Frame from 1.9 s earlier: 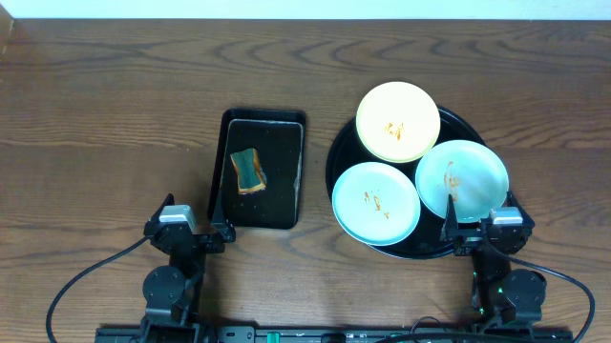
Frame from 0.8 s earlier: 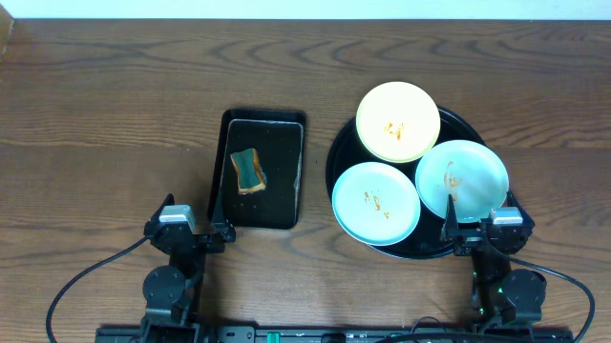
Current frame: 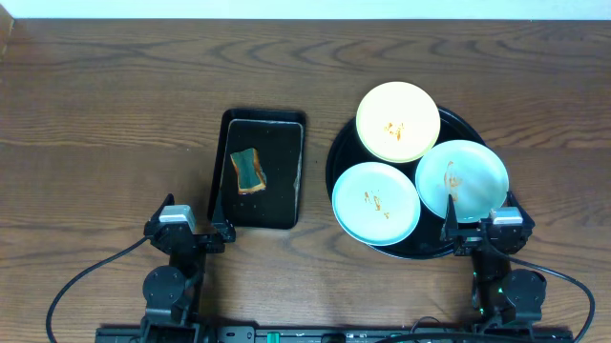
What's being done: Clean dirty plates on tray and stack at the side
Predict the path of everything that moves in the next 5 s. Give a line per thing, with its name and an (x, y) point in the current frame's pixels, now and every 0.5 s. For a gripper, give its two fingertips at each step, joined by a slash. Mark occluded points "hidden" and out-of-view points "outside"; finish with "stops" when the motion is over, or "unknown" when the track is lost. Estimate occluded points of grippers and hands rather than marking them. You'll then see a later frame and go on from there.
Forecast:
green and orange sponge: (248, 171) (248, 171) (248, 171) (248, 171) (248, 171) (248, 171) (249, 171) (252, 168) (262, 153) (274, 150) (275, 151)
robot's left gripper: (173, 196)/(220, 194) (178, 207)/(223, 204) (171, 176)/(220, 169) (176, 185)/(225, 177) (193, 143)/(238, 137) (228, 172)/(260, 168) (239, 170)/(267, 167) (250, 169)/(251, 169) (258, 150)/(259, 150) (276, 151)/(278, 151) (272, 145)/(274, 145)
robot's right gripper: (451, 197)/(505, 194) (450, 198)/(502, 197) (441, 191)/(491, 187) (427, 188)/(473, 183) (419, 184)/(462, 179) (417, 185)/(459, 181) (416, 186)/(456, 184) (417, 192)/(453, 191) (410, 207)/(427, 209) (409, 218)/(422, 221) (410, 215)/(423, 219)

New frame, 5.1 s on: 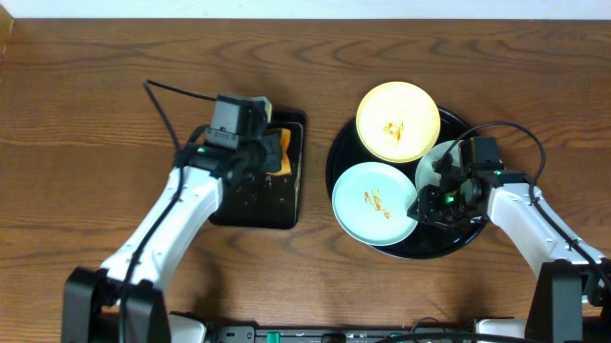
green and orange sponge: (275, 152) (293, 164) (306, 171) (300, 155) (290, 144) (278, 139) (279, 133) (284, 122) (281, 129) (277, 175) (295, 177)
black rectangular tray: (257, 169) (269, 169) (278, 170) stops
robot's left gripper: (274, 148)/(276, 148) (290, 169)/(291, 169) (313, 170)/(315, 170) (303, 155)/(305, 155) (293, 144)/(295, 144) (278, 141)/(280, 141) (277, 135)/(279, 135) (284, 106)/(286, 106) (280, 132)/(281, 132) (276, 173)/(278, 173) (291, 162)/(293, 162)
robot's right gripper: (410, 214)/(423, 218) (405, 214)/(418, 217) (405, 214)/(419, 217) (404, 213)/(419, 217) (405, 222)/(415, 225) (410, 220)/(410, 220) stops

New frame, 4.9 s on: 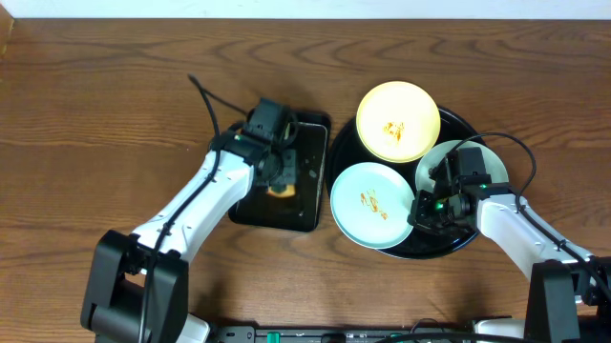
green and orange sponge: (280, 176) (355, 182) (391, 203) (373, 200) (338, 168) (312, 163) (286, 158) (270, 155) stops
light blue plate: (373, 206) (373, 206) (374, 205) (372, 204) (375, 205) (386, 197) (398, 188) (411, 177) (428, 163) (444, 149) (508, 139)
robot's left gripper: (282, 173)/(283, 173) (359, 170)/(361, 170) (397, 208)/(398, 209) (368, 197)/(370, 198) (333, 165)/(335, 165) (270, 144)/(272, 144) (267, 152)/(269, 152) stops
robot's right gripper: (410, 220)/(410, 220) (410, 220)/(410, 220) (410, 221)/(410, 221) (409, 221)/(409, 221) (409, 219)/(410, 219) (417, 221)/(417, 221) (449, 188)/(449, 188) (446, 169)/(446, 169) (439, 156)/(439, 156) (460, 149)/(460, 149) (558, 148)/(558, 148)

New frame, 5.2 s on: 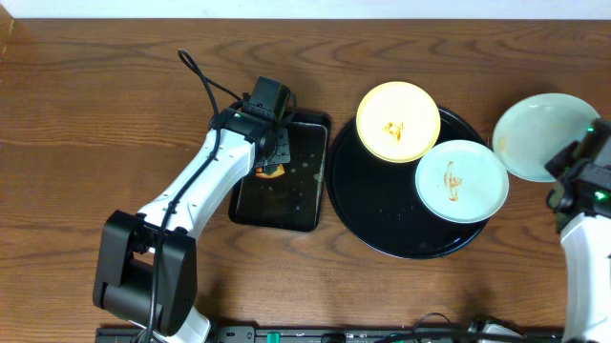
green and orange sponge: (270, 157) (270, 158) (270, 158) (270, 158) (270, 158) (270, 158) (307, 158) (363, 179) (375, 189) (389, 207) (375, 201)
light blue plate: (547, 137) (558, 155) (551, 160) (559, 160) stops
light blue plate: (462, 181) (460, 183) (456, 186) (449, 189) (431, 196) (413, 202) (389, 204) stops
robot's left gripper: (267, 154)/(269, 153) (266, 155)/(268, 155) (266, 155)/(268, 155) (266, 155)/(268, 155) (266, 155)/(268, 155) (266, 155)/(268, 155) (310, 156)/(312, 156) (364, 177)/(366, 177) (377, 187)/(378, 187) (396, 213)/(398, 213) (369, 196)/(371, 196)
robot's right gripper: (587, 162)/(587, 162) (591, 188)/(591, 188) (534, 165)/(550, 179) (494, 200)/(507, 211) (487, 219)/(487, 219) (458, 221)/(458, 221) (431, 216)/(431, 216) (423, 216)/(428, 218) (428, 221)/(428, 221) stops

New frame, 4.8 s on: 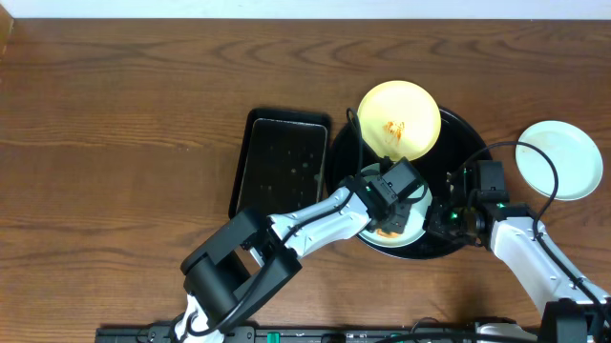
green and orange sponge: (390, 215) (356, 186) (318, 161) (301, 153) (295, 152) (289, 152) stops
light blue plate: (389, 205) (387, 204) (387, 204) (386, 201) (409, 191) (417, 188) (417, 189) (417, 189) (409, 194) (407, 187) (416, 164)
robot's left gripper: (392, 216)/(393, 216) (350, 187)/(352, 187) (315, 152)/(316, 152) (288, 145)/(290, 145) (285, 149)/(287, 149) (278, 146)/(280, 146) stops
robot's right gripper: (428, 221)/(428, 221) (427, 220)/(427, 220) (426, 221)/(427, 221) (425, 213)/(425, 213) (454, 168)/(454, 168) (456, 171)/(469, 170) (445, 159)/(492, 160) (448, 180)/(473, 183) (445, 188)/(448, 188) (445, 166)/(445, 166) (462, 148)/(462, 148)

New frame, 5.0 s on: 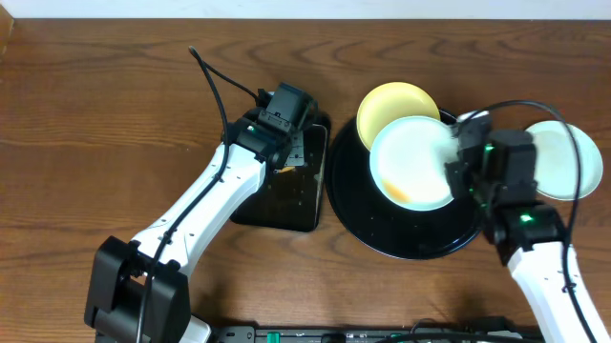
green and orange sponge: (287, 152) (287, 152) (287, 152) (287, 152) (287, 153) (286, 153) (286, 153) (286, 153) (287, 153) (290, 151) (337, 140)
light blue plate: (416, 163) (423, 158) (429, 153) (464, 152) (517, 155) (560, 158) stops
yellow plate: (398, 122) (398, 122) (398, 122) (398, 122) (398, 122) (398, 122) (398, 122) (398, 122) (397, 127) (389, 151) (380, 172)
robot's left gripper: (277, 147)/(279, 147) (277, 147)/(279, 147) (277, 147)/(279, 147) (277, 148)/(278, 148) (276, 150)/(278, 150) (276, 150)/(278, 150) (276, 150)/(278, 150) (276, 150)/(278, 150) (276, 150)/(278, 150) (277, 149)/(279, 149) (331, 131)/(333, 131)
robot's right gripper: (462, 148)/(462, 148) (452, 137)/(452, 137) (456, 130)/(456, 130) (509, 146)/(509, 146) (572, 170)/(572, 170) (580, 163)/(587, 179) (468, 132)/(486, 139) (432, 121)/(454, 125) (427, 133)/(440, 136) (424, 152)/(424, 152) (422, 178)/(422, 178)

